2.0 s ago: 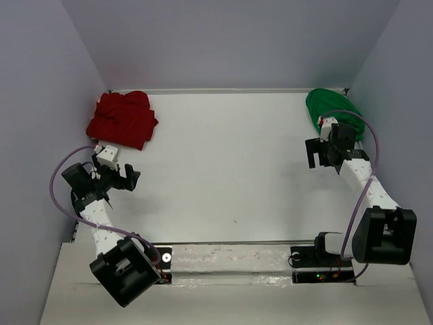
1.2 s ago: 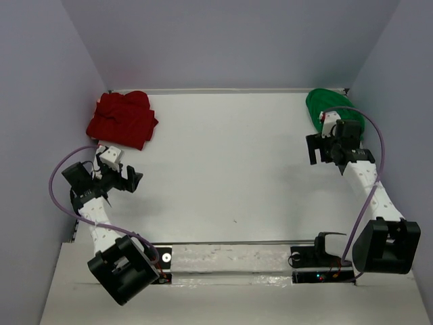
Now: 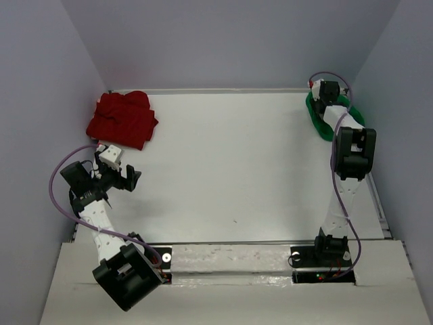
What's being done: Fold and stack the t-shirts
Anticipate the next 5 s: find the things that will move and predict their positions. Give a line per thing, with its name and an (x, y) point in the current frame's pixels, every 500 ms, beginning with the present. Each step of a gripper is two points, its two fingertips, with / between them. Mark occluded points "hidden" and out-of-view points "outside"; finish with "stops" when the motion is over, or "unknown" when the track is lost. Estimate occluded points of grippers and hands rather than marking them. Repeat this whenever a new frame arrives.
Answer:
green t-shirt: (334, 114) (333, 115) (316, 117) (254, 144) (221, 187) (221, 187) (221, 187) (226, 179) (255, 145) (276, 126) (257, 137)
robot's left gripper: (121, 162)/(140, 172) (120, 162)/(140, 171) (120, 162)/(139, 171) (120, 160)/(140, 170) (121, 160)/(140, 170) (150, 155)/(163, 167) (145, 156)/(160, 167) (144, 157)/(159, 168) (142, 157)/(158, 168) (142, 156)/(157, 168) (138, 155)/(154, 166)
robot's right gripper: (326, 117)/(335, 113) (329, 122)/(329, 122) (325, 115)/(325, 115) (281, 121)/(285, 112) (274, 153)/(281, 142) (261, 178)/(268, 171) (236, 179)/(242, 172) (234, 173)/(234, 173) (256, 118)/(256, 118) (292, 80)/(292, 80) (216, 153)/(216, 151)

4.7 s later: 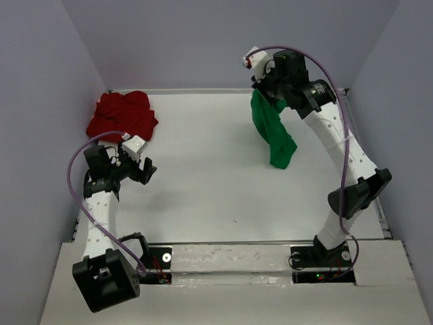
green t-shirt: (273, 124) (246, 147) (219, 169) (214, 174) (214, 173) (217, 167) (217, 158) (207, 162) (196, 177) stops
robot's right gripper: (261, 91)/(261, 91) (214, 202)/(218, 189) (222, 172)/(230, 155) (245, 163)/(255, 151) (243, 164)/(252, 153) (245, 152)/(245, 152) (236, 130)/(236, 130) (193, 145)/(193, 145) (192, 180)/(191, 175) (199, 162)/(202, 143) (220, 177)/(225, 161)

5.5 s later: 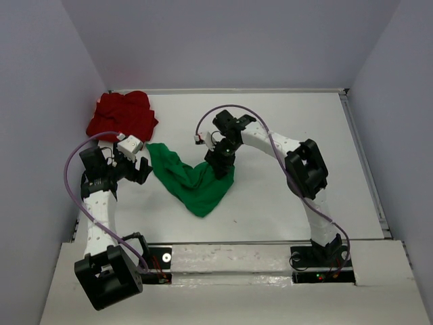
green t-shirt: (194, 178) (206, 177) (246, 168) (256, 164) (256, 163) (256, 163) (256, 163) (256, 163) (257, 163) (235, 155) (193, 142)
robot's left gripper: (136, 157)/(152, 167) (136, 157)/(152, 167) (136, 156)/(152, 167) (141, 155)/(156, 166) (166, 138)/(174, 144) (190, 150)/(196, 149) (192, 146)/(199, 144) (205, 143)/(209, 143) (216, 150)/(216, 150) (199, 138)/(199, 138) (149, 127)/(149, 127)
robot's right gripper: (217, 178)/(220, 171) (235, 167)/(235, 167) (281, 153)/(281, 153) (273, 145)/(288, 128) (295, 153)/(315, 141) (304, 156)/(326, 147) (302, 157)/(324, 148) (301, 159)/(322, 151) (300, 163)/(321, 154) (300, 165)/(320, 157) (281, 162)/(294, 154)

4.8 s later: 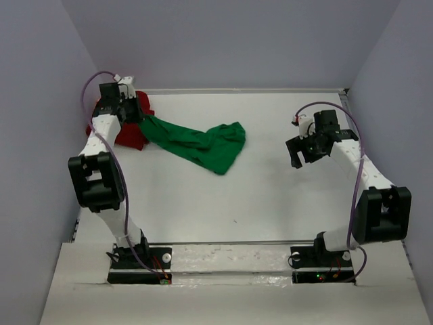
green t-shirt: (200, 144) (181, 139) (181, 139) (181, 139) (181, 139) (181, 139) (189, 141) (202, 143) (215, 145) (225, 151) (230, 161)
robot's left gripper: (148, 117)/(148, 117) (153, 138)/(153, 138) (152, 140)/(152, 140) (150, 140)/(150, 140) (150, 140)/(150, 140) (151, 140)/(151, 140) (151, 140)/(151, 140) (153, 140)/(153, 140) (156, 137)/(156, 137) (159, 137)/(159, 137) (161, 137)/(161, 137)
robot's right gripper: (291, 165)/(308, 156) (250, 163)/(255, 156) (219, 159)/(223, 150) (196, 151)/(198, 139) (184, 155)/(184, 141) (178, 154)/(178, 141) (182, 148)/(182, 148) (206, 126)/(206, 126) (255, 113)/(255, 113) (287, 150)/(287, 150) (277, 176)/(288, 159)

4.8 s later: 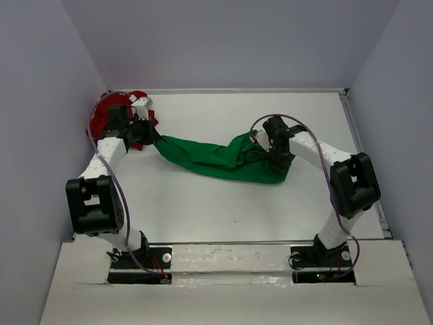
robot's left gripper: (161, 137)/(161, 137) (162, 137)/(162, 137) (162, 137)/(162, 137) (163, 137)/(163, 137) (164, 137)/(164, 137) (164, 137)/(164, 137) (164, 139)/(164, 139) (163, 137)/(164, 137) (162, 137)/(174, 141) (203, 142)/(208, 146) (219, 131)/(223, 137)
robot's right gripper: (284, 170)/(293, 157) (266, 151)/(278, 136) (255, 157)/(264, 146) (263, 152)/(272, 140) (270, 149)/(278, 139) (268, 153)/(275, 145) (271, 151)/(271, 151) (276, 146)/(276, 146) (282, 137)/(282, 137) (289, 155)/(289, 155) (291, 163)/(291, 163)

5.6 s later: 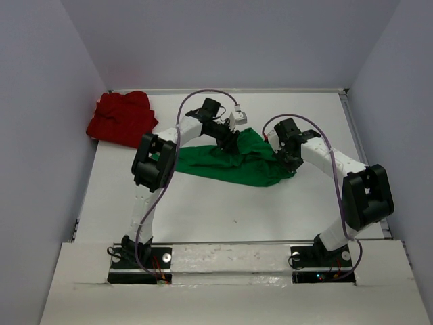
green t-shirt: (232, 161) (232, 161) (232, 161) (232, 161) (232, 161) (230, 159) (219, 150) (215, 148) (214, 144) (216, 143) (218, 142)
robot's left gripper: (237, 146)/(240, 153) (231, 143)/(235, 151) (229, 136)/(233, 144) (229, 142)/(232, 149) (233, 147)/(233, 147) (219, 129)/(219, 129) (177, 95)/(177, 95) (170, 101)/(170, 101) (164, 106)/(164, 106) (155, 102)/(155, 102) (172, 115)/(172, 115)
robot's right gripper: (293, 170)/(293, 170) (293, 170)/(293, 170) (292, 171)/(292, 171) (291, 172)/(291, 172) (291, 172)/(291, 172) (295, 170)/(295, 170) (298, 157)/(298, 157) (295, 138)/(295, 138) (297, 128)/(297, 128) (299, 114)/(299, 114) (307, 135)/(307, 135)

